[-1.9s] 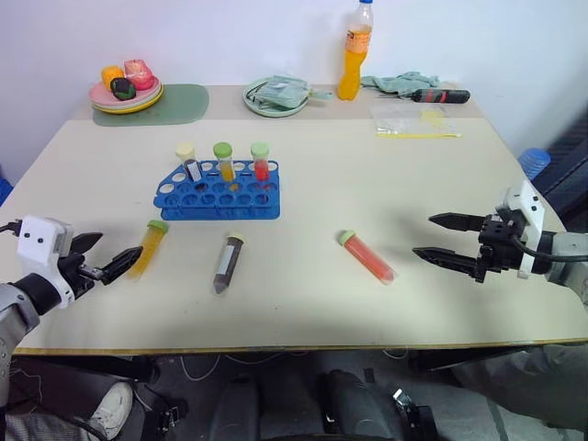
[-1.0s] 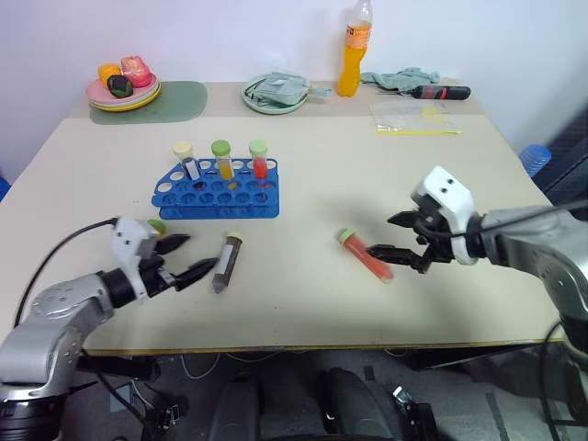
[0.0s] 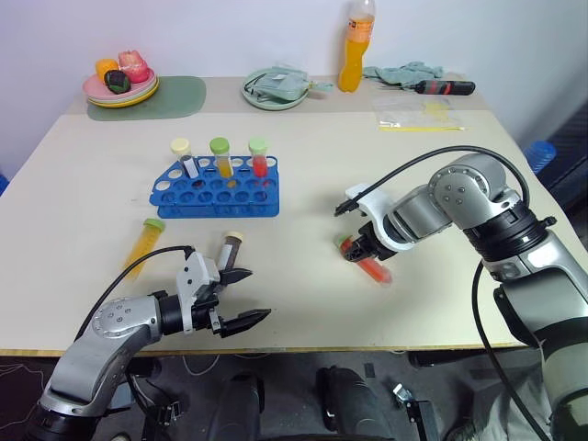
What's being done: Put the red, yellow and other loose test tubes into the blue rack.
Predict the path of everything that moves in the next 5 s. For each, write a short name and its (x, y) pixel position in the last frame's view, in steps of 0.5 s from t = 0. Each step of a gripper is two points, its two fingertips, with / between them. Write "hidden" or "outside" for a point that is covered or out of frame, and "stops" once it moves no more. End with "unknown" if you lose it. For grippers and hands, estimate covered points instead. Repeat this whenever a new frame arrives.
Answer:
red test tube with light green cap: (364, 259) (334, 285) (317, 307) (316, 311) (316, 311) (316, 311) (324, 297) (329, 268) (332, 251) (322, 243) (259, 170)
dark test tube with cream cap: (226, 262) (211, 259) stops
left gripper: (253, 273)/(271, 311) (220, 255)/(245, 283) (235, 255)/(257, 287) (237, 259)/(259, 290) (236, 255)/(254, 293) (235, 277)/(244, 323) (235, 272)/(246, 317) (240, 266)/(253, 308) (241, 264)/(256, 305) (233, 265)/(251, 305) (183, 215)/(217, 237)
right gripper: (359, 241)/(345, 256) (314, 196)/(309, 200) (335, 291)/(331, 313) (333, 288)/(326, 307) (334, 277)/(320, 316) (323, 289)/(311, 329) (330, 289)/(324, 309) (330, 260)/(322, 280) (327, 242)/(320, 265) (324, 235)/(317, 251) (266, 164)/(249, 173)

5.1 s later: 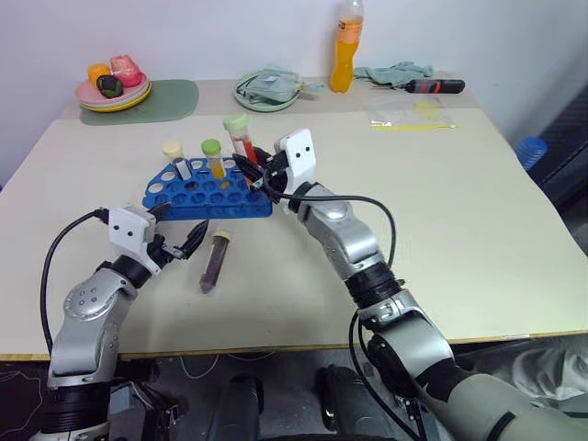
red test tube with light green cap: (243, 152) (247, 165) (244, 166) (306, 194) (348, 229) (353, 231) (353, 234) (351, 231) (323, 212) (225, 145) (231, 165)
left gripper: (171, 202)/(209, 220) (168, 215)/(205, 233) (171, 217)/(208, 234) (182, 218)/(218, 237) (195, 225)/(228, 244) (200, 231)/(232, 249) (212, 226)/(244, 246) (213, 223)/(247, 243) (207, 219)/(241, 238) (177, 214)/(214, 230) (178, 231)/(211, 252)
right gripper: (252, 147)/(232, 154) (252, 161)/(234, 168) (249, 161)/(231, 169) (304, 187)/(295, 205) (342, 219)/(343, 242) (354, 217)/(355, 252) (353, 218)/(349, 248) (347, 218)/(344, 246) (315, 200)/(307, 214) (226, 121)/(207, 130) (234, 147)/(216, 153)

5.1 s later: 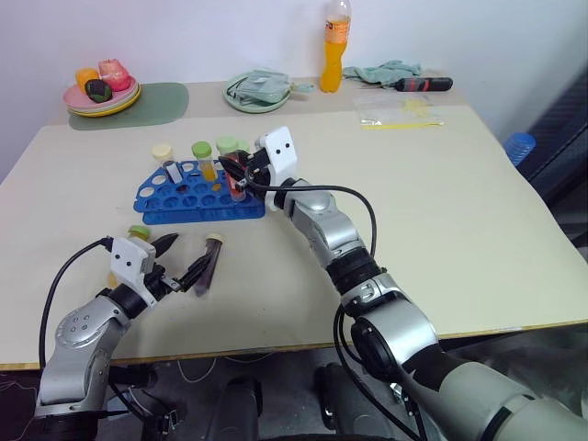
red test tube with light green cap: (232, 169) (235, 171) (238, 172) (241, 174) (243, 188) (241, 188) (241, 188) (245, 188) (265, 185) (258, 186) (258, 186)
yellow test tube with green cap: (127, 257) (127, 257) (127, 257) (127, 257) (130, 255) (127, 257) (125, 256) (122, 239) (129, 154) (216, 165) (223, 168)
dark test tube with cream cap: (207, 266) (207, 266) (207, 266) (207, 266) (209, 265) (207, 266) (207, 266) (210, 264) (226, 257) (220, 259) (220, 259)
left gripper: (178, 234)/(210, 256) (180, 232)/(212, 253) (182, 229)/(214, 251) (184, 227)/(216, 249) (183, 221)/(218, 243) (99, 221)/(126, 227) (124, 233)/(147, 244) (117, 227)/(134, 234) (119, 147)/(141, 150) (206, 154)/(225, 153) (213, 159)/(233, 158)
right gripper: (236, 152)/(218, 158) (240, 155)/(221, 161) (243, 158)/(225, 164) (247, 162)/(229, 167) (230, 145)/(204, 173) (256, 186)/(251, 231) (257, 209)/(254, 256) (255, 210)/(250, 255) (267, 186)/(253, 223) (286, 186)/(266, 215) (292, 186)/(271, 215)

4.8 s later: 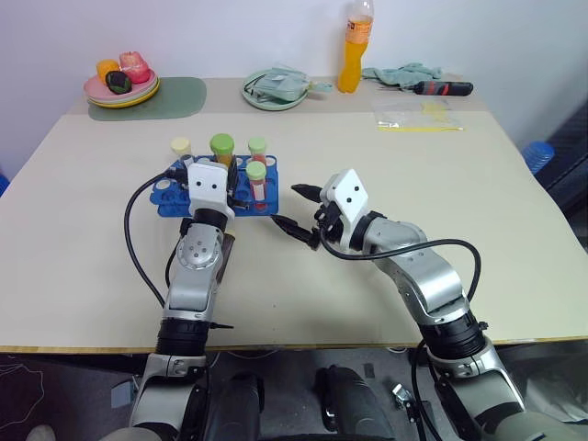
yellow test tube with green cap: (223, 167) (221, 170) (221, 171) (218, 173) (219, 177) (218, 182) (216, 186) (217, 188) (216, 189) (223, 187) (224, 186)
dark test tube with cream cap: (220, 259) (220, 259) (220, 259) (220, 259) (220, 259) (219, 260) (217, 261) (218, 261) (177, 241) (117, 188) (159, 160)
left gripper: (214, 157)/(234, 156) (211, 161)/(231, 160) (211, 164)/(231, 163) (207, 164)/(227, 163) (209, 169)/(229, 168) (208, 199)/(230, 200) (208, 229)/(232, 232) (211, 247)/(232, 251) (169, 227)/(189, 228) (107, 179)/(128, 177) (148, 153)/(169, 150)
right gripper: (291, 186)/(270, 215) (293, 186)/(273, 215) (292, 189)/(271, 217) (292, 189)/(271, 217) (292, 189)/(271, 217) (293, 198)/(276, 230) (293, 208)/(282, 243) (293, 214)/(283, 251) (288, 216)/(279, 255) (280, 213)/(271, 252) (266, 200)/(251, 236)

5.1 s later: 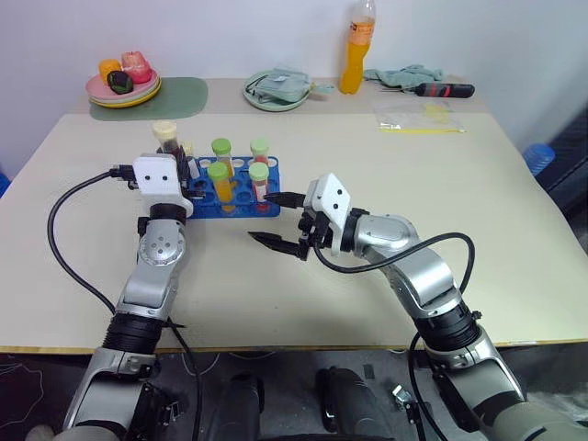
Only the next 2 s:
dark test tube with cream cap: (172, 156) (180, 169) (184, 171) (183, 179) (183, 189)
left gripper: (161, 149)/(182, 146) (168, 161)/(188, 158) (172, 164)/(192, 161) (156, 179)/(185, 182) (134, 197)/(175, 208)
right gripper: (263, 197)/(247, 232) (268, 198)/(253, 232) (268, 198)/(253, 232) (278, 197)/(264, 232) (291, 197)/(279, 232)

